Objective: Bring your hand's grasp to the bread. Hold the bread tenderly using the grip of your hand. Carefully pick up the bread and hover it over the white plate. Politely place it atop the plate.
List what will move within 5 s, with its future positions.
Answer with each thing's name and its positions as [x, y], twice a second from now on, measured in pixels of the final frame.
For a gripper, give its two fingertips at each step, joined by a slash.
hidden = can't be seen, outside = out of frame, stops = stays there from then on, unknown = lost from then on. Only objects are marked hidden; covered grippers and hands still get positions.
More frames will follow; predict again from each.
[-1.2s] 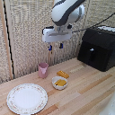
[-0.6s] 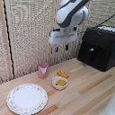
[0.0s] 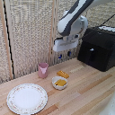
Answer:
golden bread loaf: [63, 74] [63, 74] [63, 74] [63, 74] [63, 75] [63, 73] [65, 64] [61, 55] [51, 58] [38, 71] [29, 86]
gripper: [69, 55]/[61, 57] [67, 63]/[60, 65] [68, 69]/[61, 72] [66, 73]/[59, 76] [64, 73]/[59, 76] [64, 73]/[60, 75] [65, 62]/[61, 64] [61, 54]/[56, 55] [51, 57]/[45, 58] [38, 66]/[31, 69] [28, 83]/[20, 86]

